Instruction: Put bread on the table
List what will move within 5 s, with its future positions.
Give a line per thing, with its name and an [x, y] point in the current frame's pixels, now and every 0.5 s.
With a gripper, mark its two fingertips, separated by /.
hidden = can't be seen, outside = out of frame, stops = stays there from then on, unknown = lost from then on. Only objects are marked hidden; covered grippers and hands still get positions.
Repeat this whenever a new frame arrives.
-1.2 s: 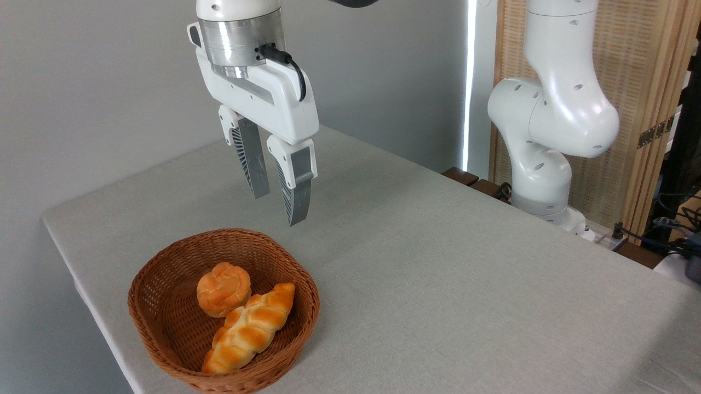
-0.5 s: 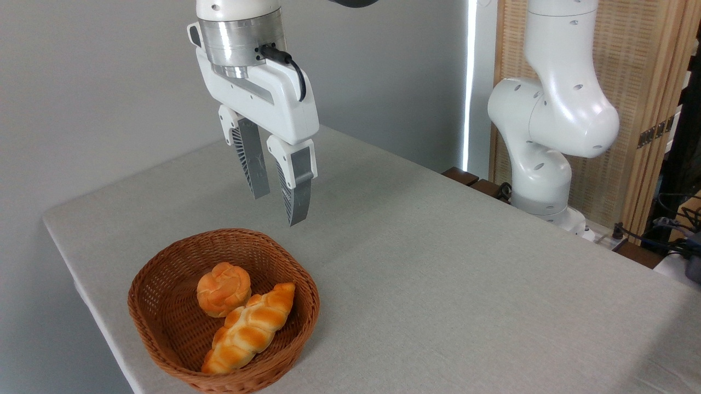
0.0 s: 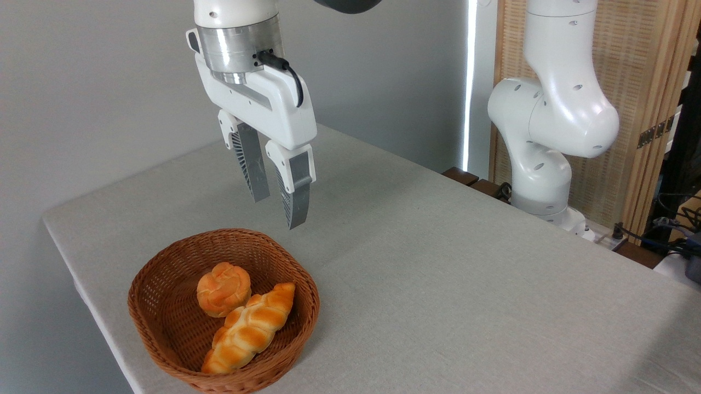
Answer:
round orange bread roll: [223, 289] [223, 289] [223, 289] [223, 289] [223, 289] [222, 288] [221, 287] [236, 268] [276, 222] [311, 219] [331, 225]
robot gripper: [262, 199]/[297, 227] [239, 220]/[272, 249] [216, 241]/[246, 271] [214, 255]/[243, 286] [214, 265]/[240, 294] [216, 268]/[239, 291] [219, 271]/[237, 288] [236, 254]/[252, 267] [275, 207]/[290, 219] [310, 205]/[322, 216] [320, 201]/[335, 219]

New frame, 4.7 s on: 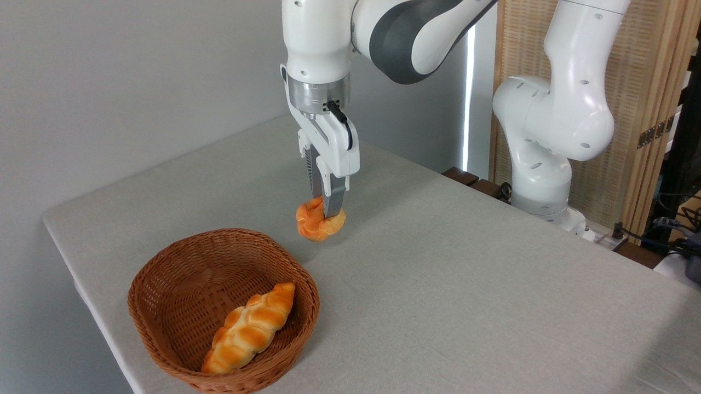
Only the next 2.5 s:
round orange bread roll: [321, 219] [338, 230] [347, 231] stops
robot gripper: [320, 205]/[331, 216] [320, 198]/[337, 221] [307, 187]/[327, 215] [289, 175]/[316, 205] [274, 172]/[308, 199] [271, 183]/[308, 206]

